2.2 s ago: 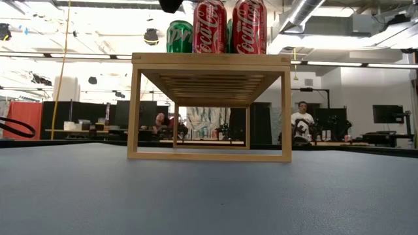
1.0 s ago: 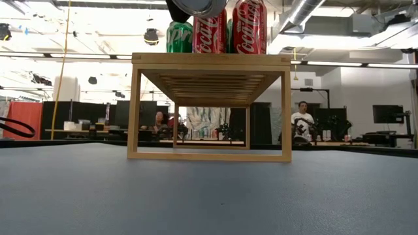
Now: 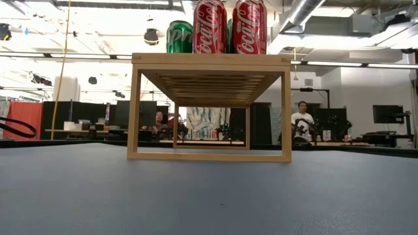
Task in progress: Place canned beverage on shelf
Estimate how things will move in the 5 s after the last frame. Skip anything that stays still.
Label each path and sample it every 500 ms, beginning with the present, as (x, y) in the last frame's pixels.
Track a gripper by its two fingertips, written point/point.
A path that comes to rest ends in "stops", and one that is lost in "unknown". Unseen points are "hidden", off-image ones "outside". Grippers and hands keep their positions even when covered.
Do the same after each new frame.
red Coca-Cola can: hidden hidden (150, 5) (152, 14) (158, 22) (163, 25) (163, 27) (161, 23) (166, 26) stops
robot's left gripper: outside outside outside outside (172, 11)/outside (177, 15)/outside (175, 21)/outside (174, 17)/outside (177, 26)/(175, 2) (177, 26)/(174, 1) (177, 29)/(175, 3)

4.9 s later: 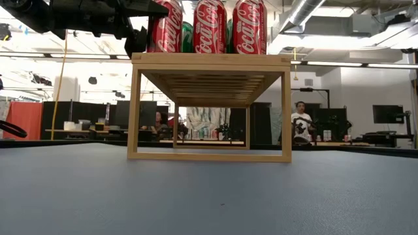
robot's left gripper: (177, 28)/(175, 2) (178, 27)/(176, 1) (178, 27)/(176, 2) (177, 31)/(178, 6) (177, 26)/(175, 0) (177, 25)/(176, 2) (177, 26)/(176, 2) (176, 18)/outside (155, 19)/outside outside outside

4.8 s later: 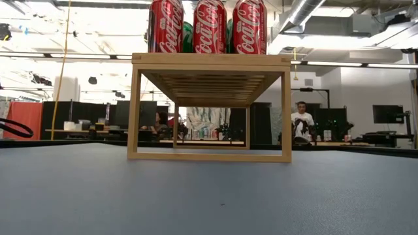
robot's left gripper: outside outside outside outside outside (112, 13)/outside (115, 33)/outside (114, 36)/(93, 1) (112, 35)/(87, 5) (111, 53)/(85, 28) (110, 54)/(85, 30)
robot's right gripper: outside outside outside outside outside outside/(347, 16) (355, 24)/(340, 48) (360, 46)/(340, 64) (353, 70)/(335, 81) stops

